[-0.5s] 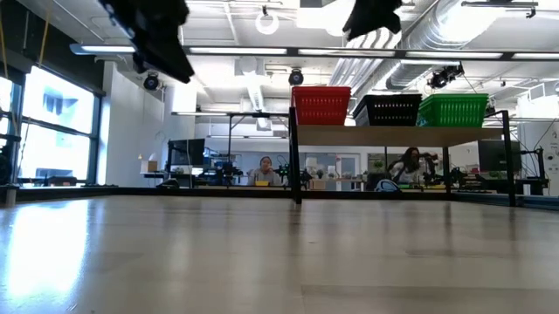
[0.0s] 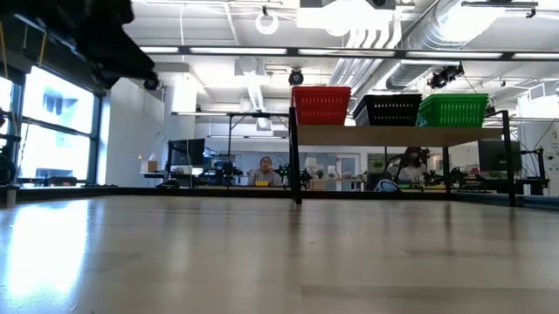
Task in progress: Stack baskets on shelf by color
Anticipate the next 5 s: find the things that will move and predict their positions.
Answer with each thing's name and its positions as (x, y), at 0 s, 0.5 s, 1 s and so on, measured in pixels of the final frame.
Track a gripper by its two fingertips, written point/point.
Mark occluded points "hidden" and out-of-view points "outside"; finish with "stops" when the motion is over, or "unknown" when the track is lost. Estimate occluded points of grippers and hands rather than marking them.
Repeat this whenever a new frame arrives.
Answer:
robot's left gripper: (159, 78)/(158, 69) (139, 74)/(135, 64) (144, 85)/(140, 75) stops
robot's right gripper: outside outside outside (433, 31)/(431, 42) (431, 82)/(428, 92) stops

